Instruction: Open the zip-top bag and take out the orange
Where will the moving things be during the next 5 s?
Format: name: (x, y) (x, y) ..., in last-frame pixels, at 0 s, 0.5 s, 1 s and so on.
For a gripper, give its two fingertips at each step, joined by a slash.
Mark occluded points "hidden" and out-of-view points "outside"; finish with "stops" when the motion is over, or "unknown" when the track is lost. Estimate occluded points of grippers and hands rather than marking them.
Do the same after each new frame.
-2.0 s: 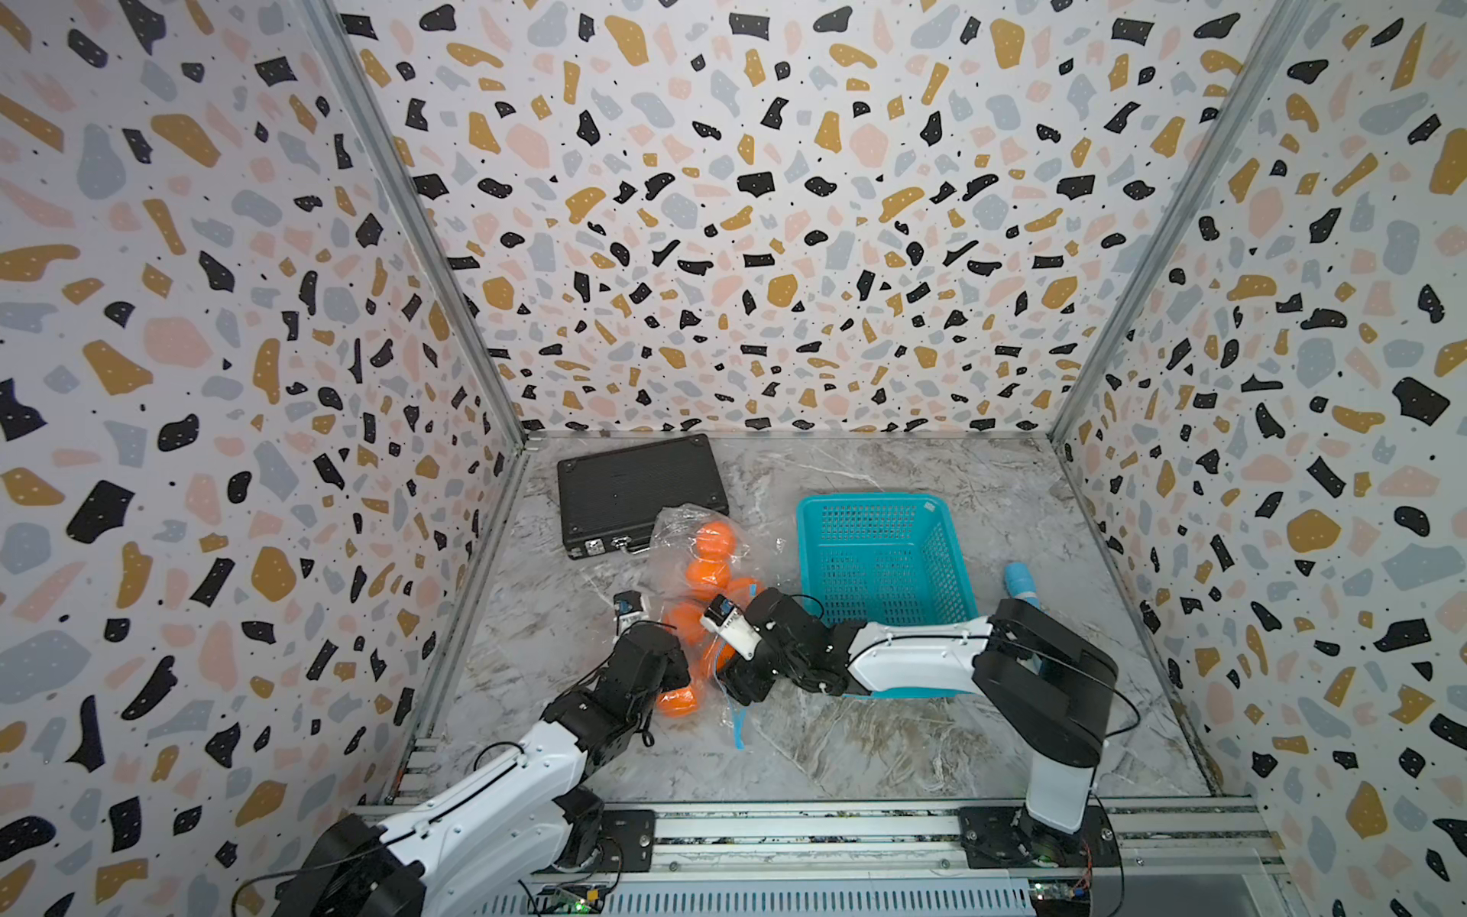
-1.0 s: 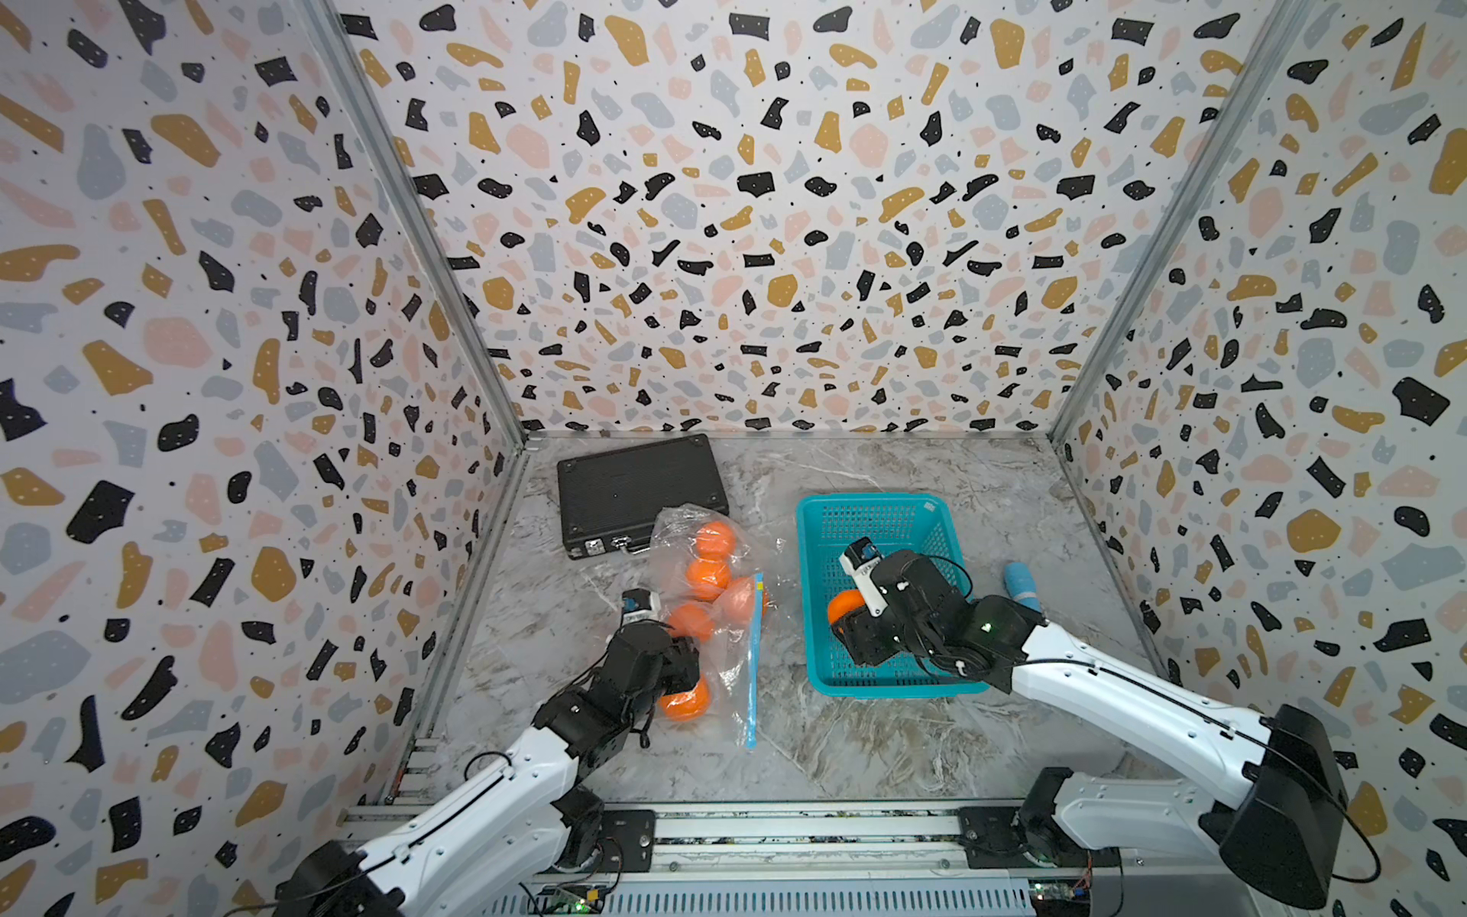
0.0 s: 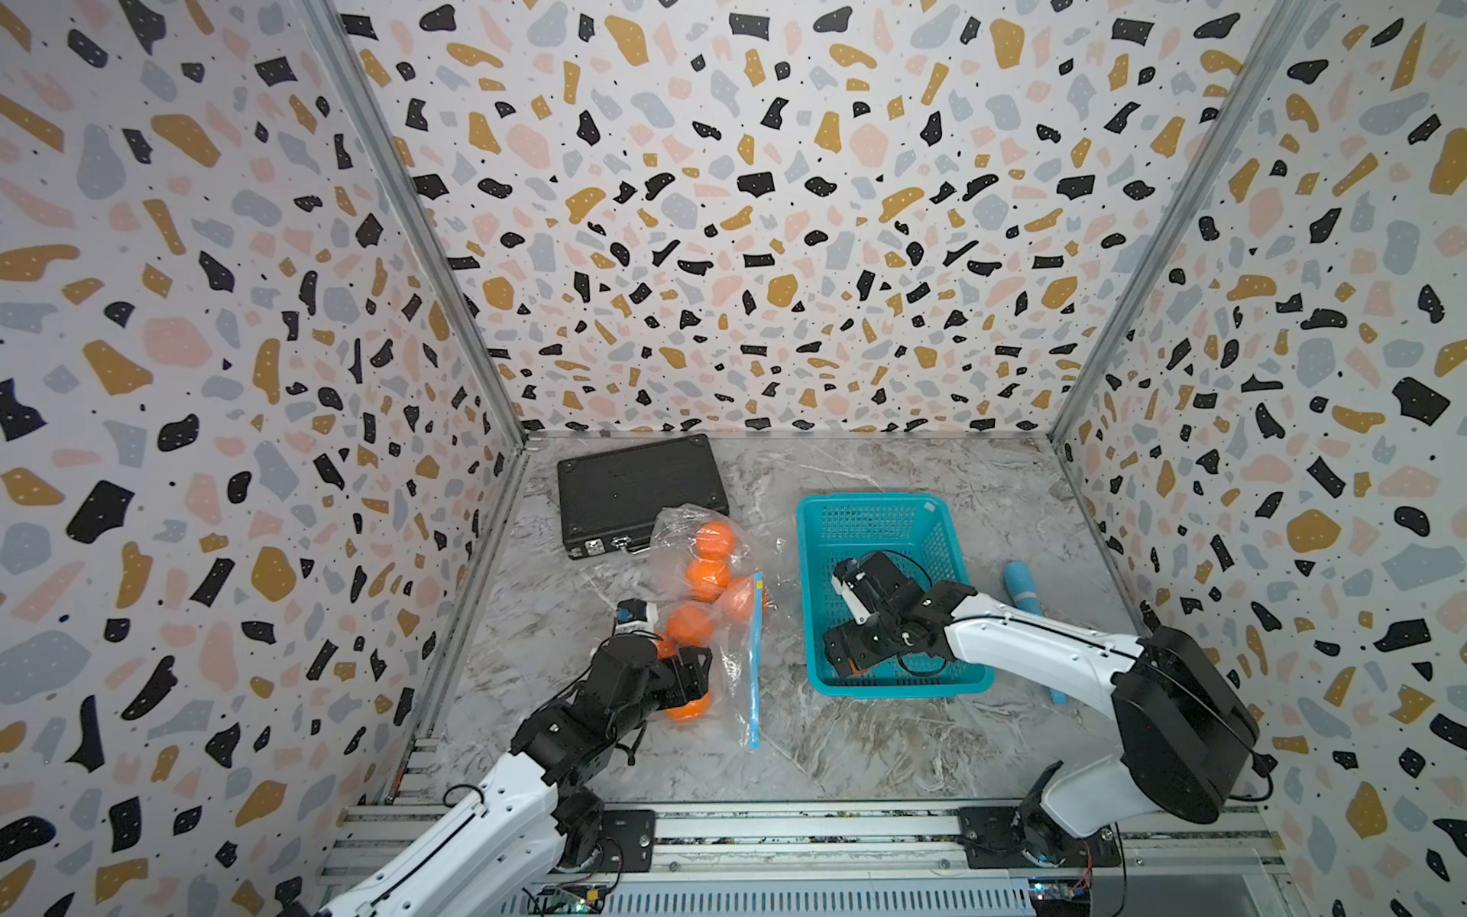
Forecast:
orange: (738, 601) (736, 601) (731, 603) (703, 613) hidden hidden hidden hidden (688, 617) stops
orange: (685, 699) (685, 698) (685, 695) (690, 696) (697, 692) (714, 701) (721, 706) (717, 706) (704, 694) stops
orange: (688, 626) (687, 625) (685, 624) (666, 638) (666, 636) (675, 640) (678, 651) (672, 653) (661, 664) stops
robot's left gripper: (663, 663)/(709, 653) (667, 661)/(672, 660) (666, 659)/(668, 658) (678, 653)/(679, 652) (664, 675)/(688, 666) (688, 691)/(719, 688) (700, 682)/(710, 681) (615, 675)/(664, 658) (641, 643)/(676, 632) (669, 619)/(671, 618) (664, 635)/(695, 625)
robot's right gripper: (830, 654)/(879, 632) (785, 624)/(809, 604) (746, 639)/(761, 625) (710, 668)/(724, 649) (706, 658)/(723, 640) (709, 640)/(728, 625) (706, 646)/(724, 631) (707, 648)/(724, 635) (692, 651)/(711, 633) (689, 638)/(710, 620) (701, 644)/(725, 623)

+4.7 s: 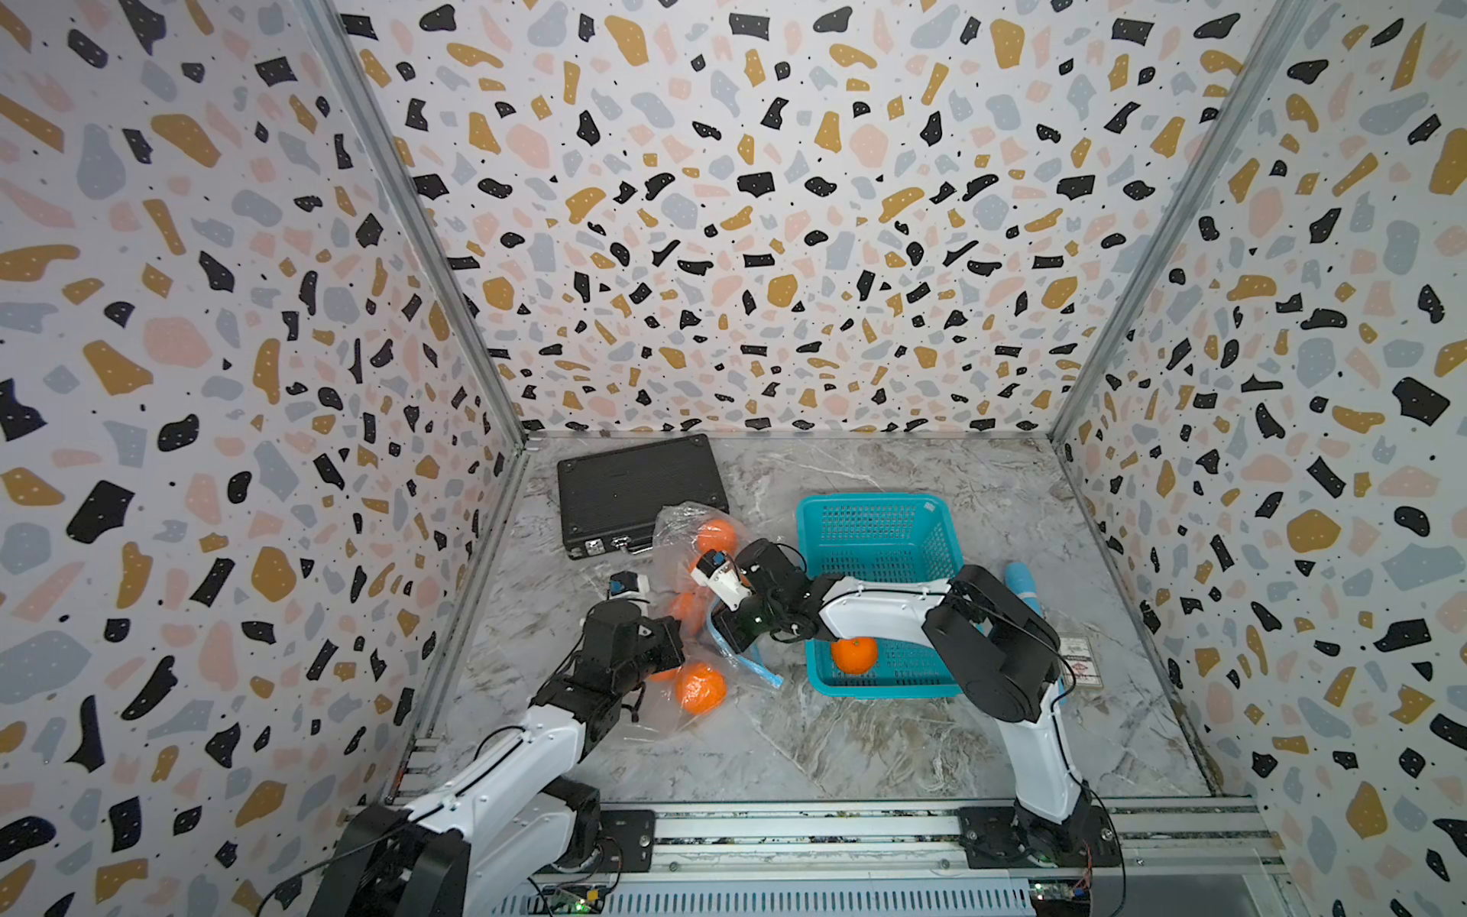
clear zip-top bag with blue seal: (699, 656) (699, 654) (697, 652) (701, 656) (706, 662) (713, 669) (728, 681) stops
orange: (690, 612) (696, 610) (700, 608) (720, 612) (743, 617) (781, 622) (883, 623) (932, 638) (942, 657) stops
orange: (699, 688) (701, 686) (700, 680) (701, 686) (704, 696) (708, 706) (718, 716) stops
orange: (662, 667) (662, 665) (664, 657) (665, 661) (666, 668) (671, 674) (689, 676) stops
robot's left gripper: (681, 627)/(683, 626) (642, 628)/(693, 612) (663, 603)/(690, 590) (698, 595)/(700, 595) (686, 616)/(687, 615) (703, 617)/(705, 616) (724, 624)/(744, 621) (701, 619)/(751, 611) (688, 626)/(739, 618) (662, 648)/(710, 637) (660, 697)/(685, 689)
robot's right gripper: (693, 639)/(714, 621) (700, 641)/(726, 618) (691, 632)/(721, 602) (686, 628)/(713, 599) (713, 640)/(736, 614) (747, 619)/(773, 594) (839, 609)/(876, 594) (922, 641)/(964, 634) (915, 659)/(961, 648) (879, 615)/(924, 599) (791, 665)/(811, 649)

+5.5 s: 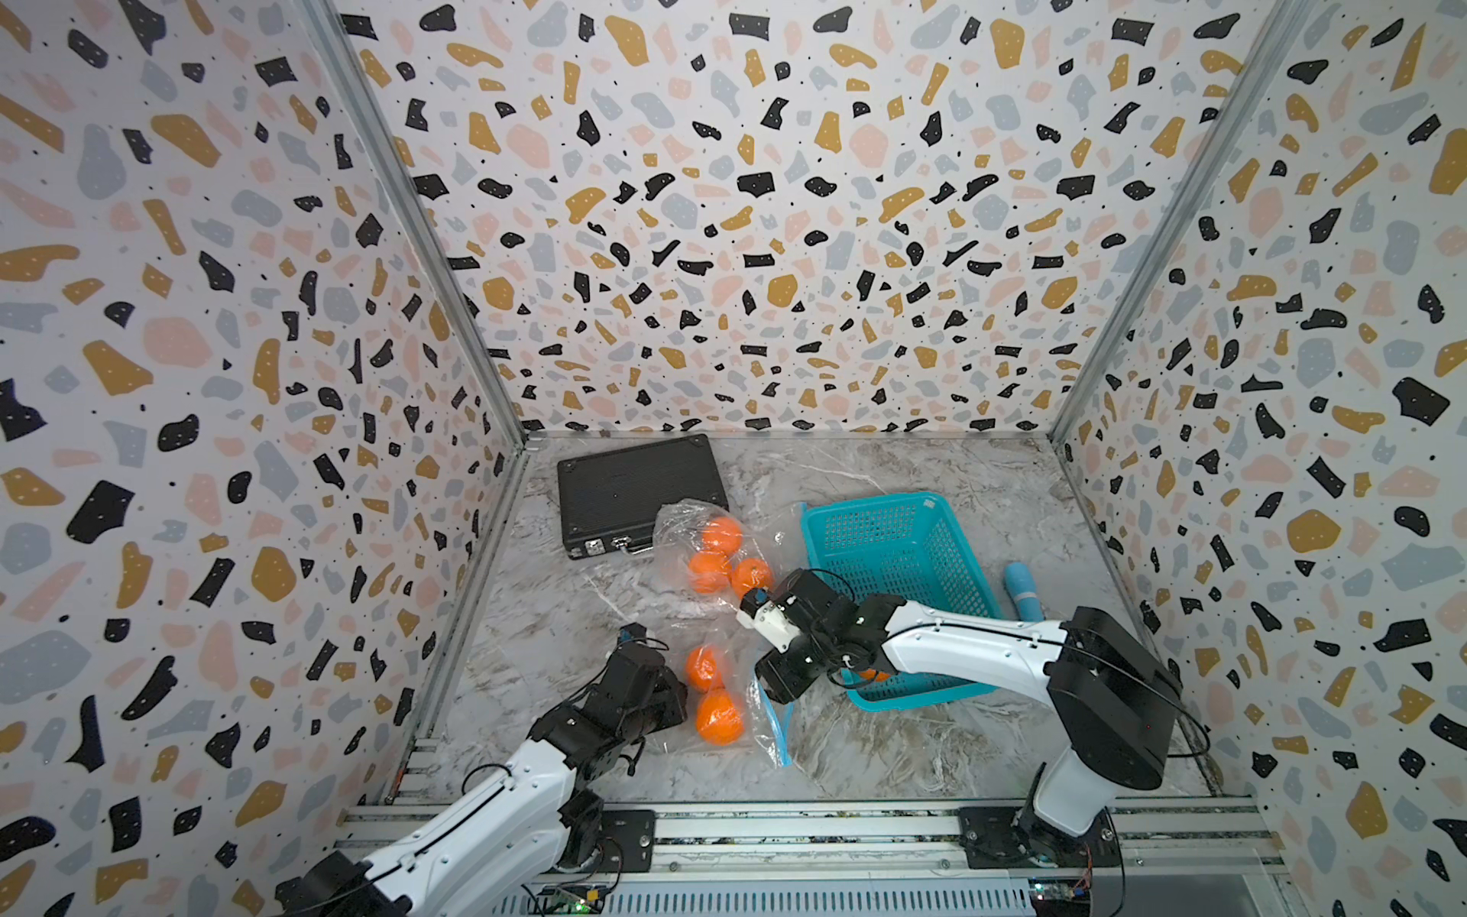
orange: (720, 718) (704, 720) (710, 718) (722, 718) (729, 726) (726, 729) (730, 738) (733, 746) (726, 716) (730, 686) (744, 666)
orange: (704, 667) (701, 665) (697, 665) (713, 665) (715, 673) (719, 677) (726, 685) (732, 693) (726, 665) (721, 645) (729, 640)
robot's left gripper: (673, 695)/(686, 691) (652, 688)/(689, 677) (680, 704)/(711, 700) (704, 691)/(706, 691) (677, 709)/(704, 704) (673, 692)/(710, 686) (703, 729)/(714, 729) (706, 727)/(708, 727) (686, 687)/(689, 686) stops
robot's right gripper: (752, 690)/(771, 672) (734, 695)/(756, 674) (729, 687)/(751, 666) (730, 686)/(758, 661) (725, 693)/(754, 665) (731, 701)/(761, 672) (733, 718)/(763, 688) (729, 750)/(757, 719) (741, 703)/(773, 677) (715, 707)/(744, 679) (734, 684)/(765, 659)

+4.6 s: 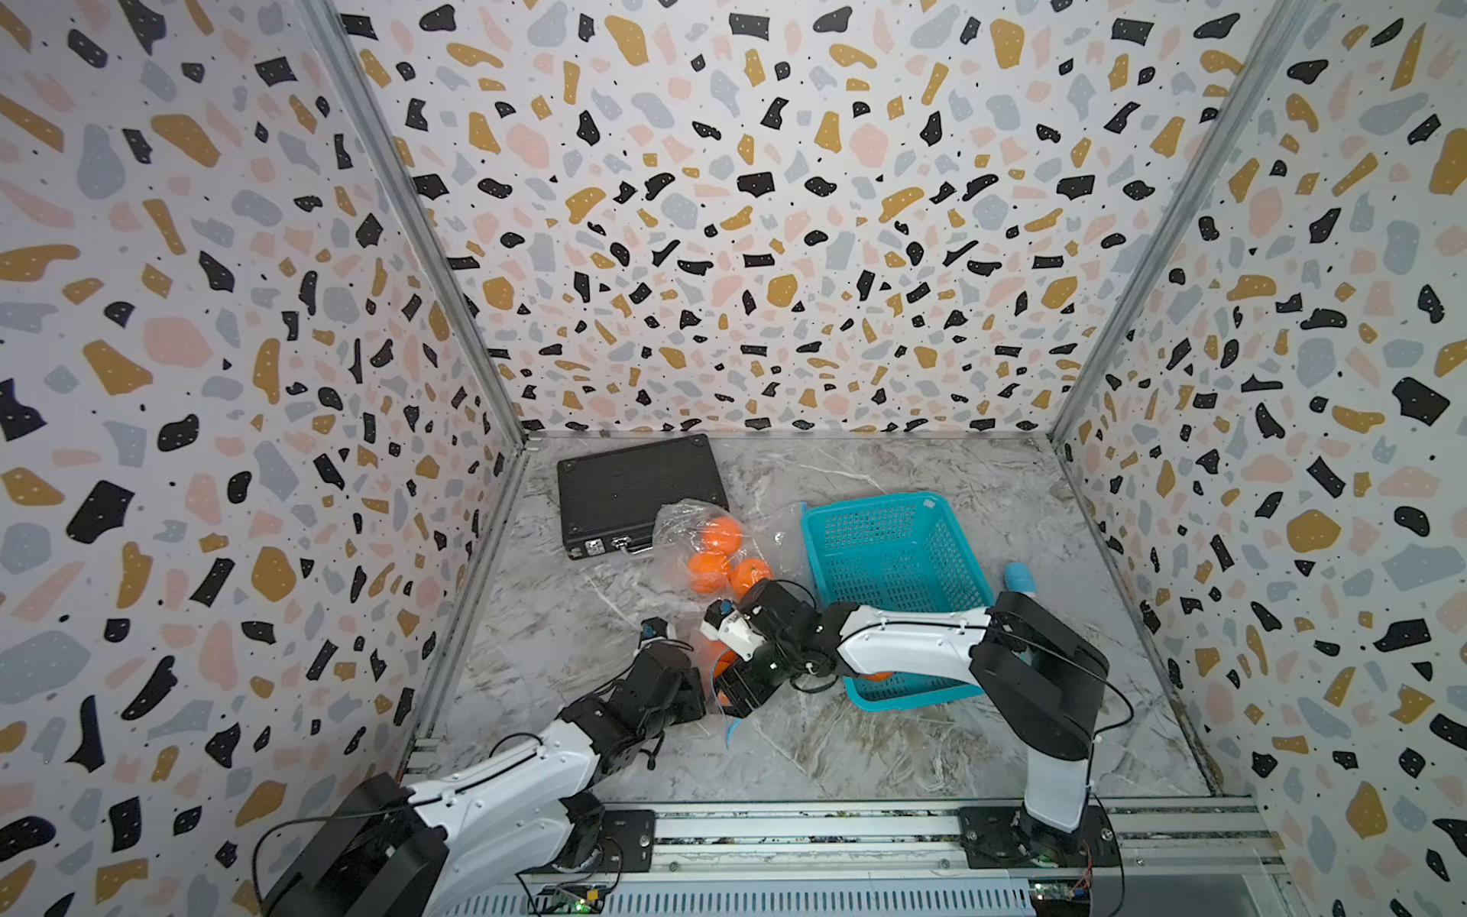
orange: (731, 681) (747, 663) (736, 656) (735, 660) (738, 664) (769, 638) (833, 598) (870, 586) (870, 597) (873, 599) hidden
robot's left gripper: (696, 686)/(698, 685) (686, 684)/(689, 683) (677, 686)/(679, 685) (689, 678)/(691, 678) (687, 679)/(689, 678) (678, 682)/(681, 681) (636, 673)/(693, 656) (672, 660)/(729, 651) (666, 655)/(724, 647) (665, 655)/(723, 647) (656, 644)/(700, 634)
robot's right gripper: (711, 703)/(739, 678) (733, 685)/(766, 659) (739, 664)/(774, 639) (711, 675)/(743, 652) (721, 681)/(750, 659) (752, 653)/(784, 632) (817, 601)/(852, 588) (849, 581)/(885, 580) (847, 596)/(887, 593) (851, 595)/(899, 587) (818, 594)/(854, 577)

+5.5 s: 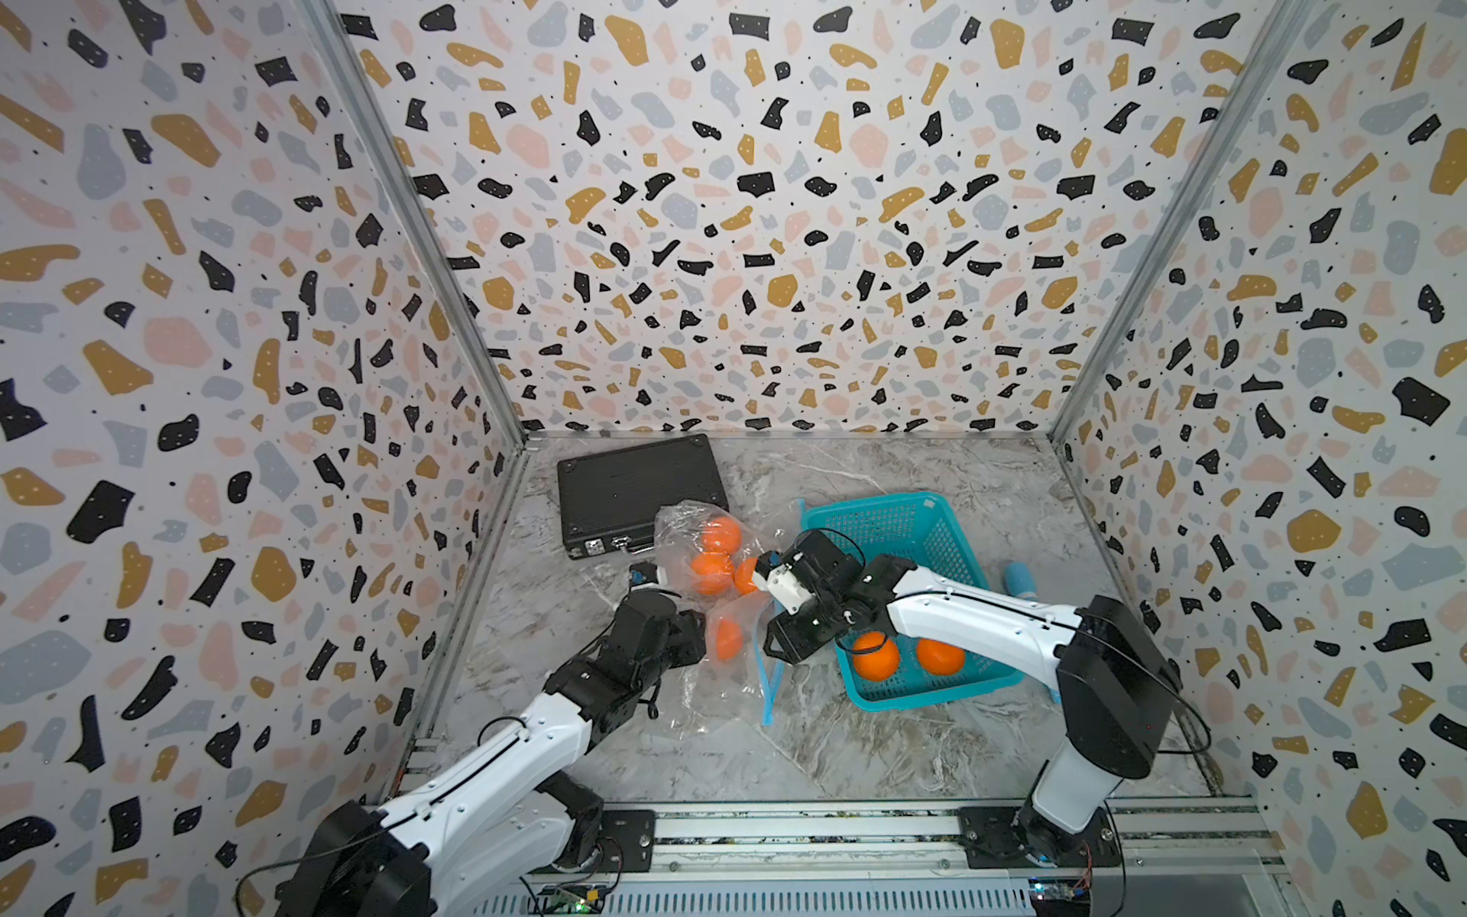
orange: (727, 640) (729, 637) hidden hidden hidden hidden hidden (758, 667) (762, 666) (757, 663) (761, 675)
robot's left gripper: (672, 625)/(702, 618) (684, 622)/(702, 619) (696, 631)/(699, 631) (680, 640)/(682, 639) (679, 637)/(681, 636) (676, 645)/(714, 634) (699, 639)/(701, 638) (688, 635)/(690, 634) (680, 639)/(682, 638) (671, 640)/(681, 637) (667, 647)/(714, 635)
robot's right gripper: (766, 651)/(785, 638) (727, 645)/(754, 624) (704, 639)/(736, 615) (728, 646)/(758, 626) (733, 674)/(769, 650) (720, 673)/(756, 646) (722, 671)/(752, 648) (744, 674)/(775, 651) (739, 680)/(768, 659) (745, 649)/(771, 632) (733, 686)/(764, 668)

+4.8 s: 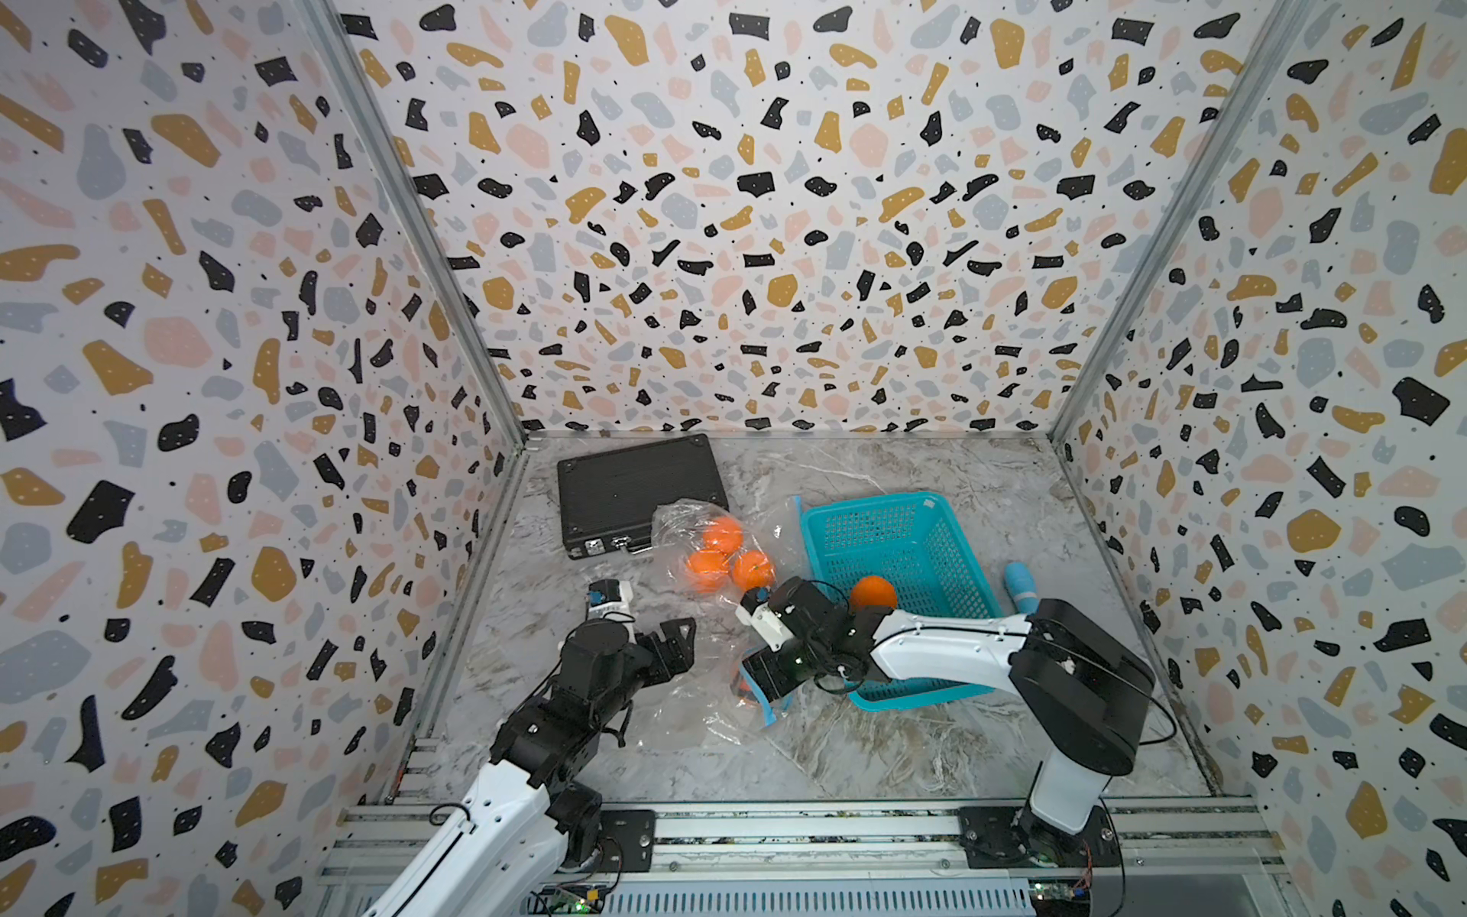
orange: (761, 676) (761, 672) (761, 670) (759, 649) (795, 598) (907, 590) (917, 598) (915, 601) hidden (917, 598) (917, 598)
robot's left gripper: (646, 638)/(693, 623) (714, 668)/(730, 666) (708, 676)/(710, 675) (705, 676)/(707, 675) (686, 672)/(723, 666) (674, 632)/(731, 623) (687, 641)/(744, 636) (680, 646)/(739, 641) (622, 661)/(681, 641) (647, 670)/(679, 657) (650, 656)/(652, 654)
robot's right gripper: (735, 686)/(764, 668) (733, 686)/(768, 665) (743, 686)/(776, 665) (743, 662)/(775, 641) (781, 605)/(812, 592) (900, 583)/(939, 587) (897, 596)/(935, 601) (895, 591)/(944, 597) (778, 617)/(821, 597) (734, 678)/(769, 656) (766, 679)/(777, 672)

